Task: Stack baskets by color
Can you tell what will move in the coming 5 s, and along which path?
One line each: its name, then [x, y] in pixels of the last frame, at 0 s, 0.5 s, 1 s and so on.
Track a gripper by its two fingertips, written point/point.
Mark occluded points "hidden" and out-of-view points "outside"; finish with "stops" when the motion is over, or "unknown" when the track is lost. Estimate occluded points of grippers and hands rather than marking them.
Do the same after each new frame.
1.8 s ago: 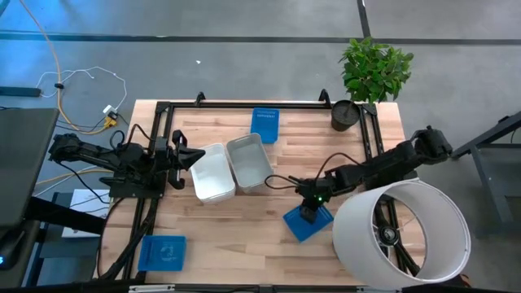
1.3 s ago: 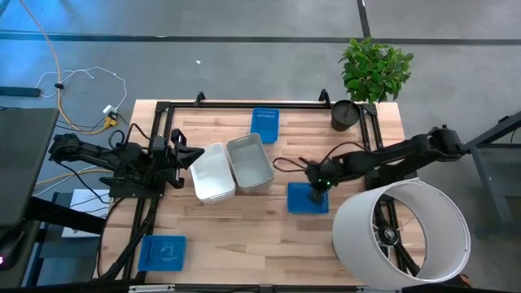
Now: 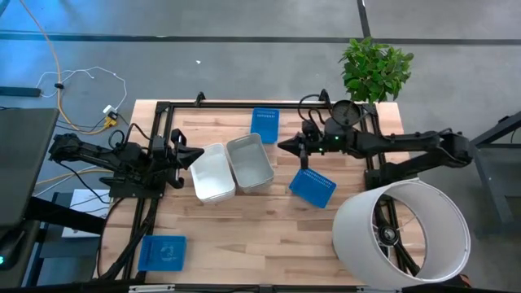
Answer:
blue plastic basket: [265, 125] [265, 125] [265, 125] [265, 125] [265, 125] [265, 126] [265, 127] [266, 127] [278, 133] [296, 145] [306, 164]
robot's right gripper: [277, 146]/[277, 146] [295, 144]/[295, 144] [300, 148]/[300, 148] [300, 146]/[300, 146] [287, 133]/[287, 133] [274, 131]/[282, 129] [273, 132]/[281, 132] [277, 132]/[277, 132] [294, 120]/[294, 120] [309, 142]/[309, 142] [321, 155]/[321, 155]

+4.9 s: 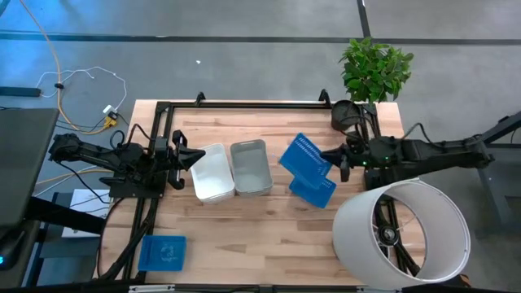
blue plastic basket: [305, 160] [310, 177] [314, 181] [314, 185] [311, 187] stops
robot's right gripper: [320, 155]/[320, 155] [323, 166]/[323, 166] [329, 172]/[329, 172] [327, 175]/[327, 175] [324, 173]/[324, 173] [322, 179]/[322, 179] [321, 181]/[323, 179] [322, 177]/[328, 170] [321, 170]/[324, 164] [318, 166]/[319, 157] [317, 166]/[319, 158]

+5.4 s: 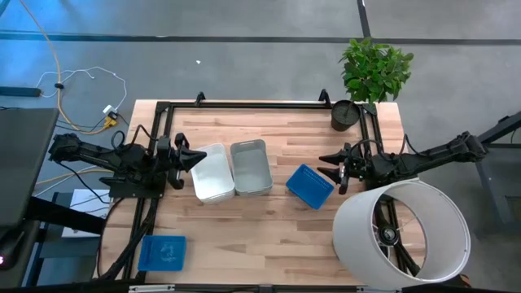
blue plastic basket: [162, 253] [162, 253] [162, 253] [162, 253] [162, 253] [162, 253] [162, 253] [162, 253] [162, 252] [164, 250] [173, 245]
robot's left gripper: [207, 155]/[207, 155] [207, 153]/[207, 154] [208, 155]/[208, 157] [209, 158]/[208, 159] [209, 156]/[209, 160] [210, 153]/[210, 164] [202, 183]/[198, 196] [175, 228]/[168, 241] [174, 232]/[170, 246] [175, 234]/[174, 237] [184, 231]/[184, 231]
robot's right gripper: [317, 168]/[319, 159] [317, 168]/[318, 159] [317, 168]/[317, 168] stops

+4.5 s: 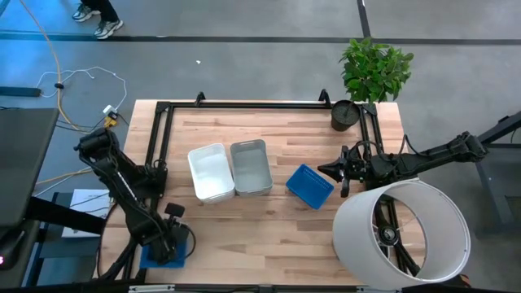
blue plastic basket: [309, 186] [309, 186] [309, 186] [309, 186] [309, 186] [309, 186] [309, 186] [309, 187] [303, 188] [296, 188] [295, 189]
blue plastic basket: [309, 186] [309, 186] [309, 186] [309, 186] [309, 186] [309, 186] [309, 186] [309, 187] [303, 188] [296, 188] [295, 189]
blue plastic basket: [164, 250] [173, 245] [203, 213] [233, 183] [246, 180] [254, 180] [285, 185] [307, 189] [304, 191] [298, 190] [296, 190]
robot's left gripper: [175, 234]/[174, 237] [184, 231]/[184, 231] [206, 199]/[206, 199] [229, 166]/[229, 166] [242, 162]/[242, 162] [246, 161]/[246, 161] [290, 164]/[290, 164] [312, 170]/[312, 170] [307, 175]/[307, 175] [305, 179]/[305, 179] [304, 182]/[304, 182]
robot's right gripper: [317, 168]/[317, 168] [317, 170]/[317, 170] [318, 169]/[318, 169] [319, 166]/[319, 166] [319, 165]/[319, 165] [320, 163]/[320, 163] [327, 151]/[327, 151] [328, 147]/[328, 147] stops

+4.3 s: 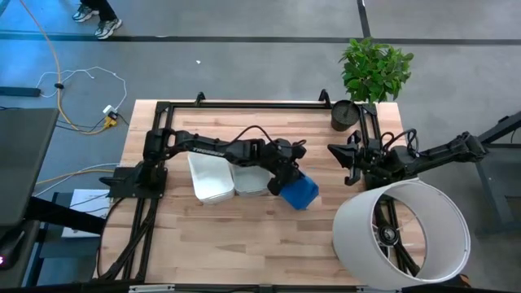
robot's left gripper: [304, 177]/[304, 177] [307, 179]/[307, 179] [302, 183]/[302, 183] [302, 184]/[300, 185] [302, 181]/[297, 187] [288, 163]/[282, 174] [254, 151]/[251, 162] [219, 147]/[218, 157] [209, 146]/[208, 156] stops
robot's right gripper: [328, 146]/[328, 146] [328, 146]/[328, 146] [328, 145]/[328, 145] [328, 145]/[328, 145] [326, 146]/[326, 146] [314, 166]/[314, 166] [307, 172]/[307, 172] [305, 168]/[306, 166] [298, 177]/[304, 169] [297, 178]/[302, 172] [300, 177]/[300, 177]

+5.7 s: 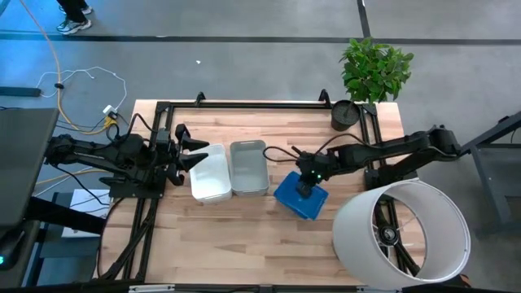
robot's left gripper: [209, 144]/[208, 154] [209, 144]/[208, 154] [209, 144]/[208, 154] [209, 148]/[208, 158] [210, 149]/[208, 159] [210, 150]/[209, 159] [210, 154]/[209, 163] [208, 158]/[208, 160] [195, 157]/[195, 157] [196, 163]/[196, 163] [204, 166]/[204, 166]
robot's right gripper: [298, 181]/[298, 181] [300, 179]/[300, 179] [300, 181]/[300, 181] [298, 185]/[302, 180] [304, 182]/[309, 173] [298, 167]/[298, 157] stops

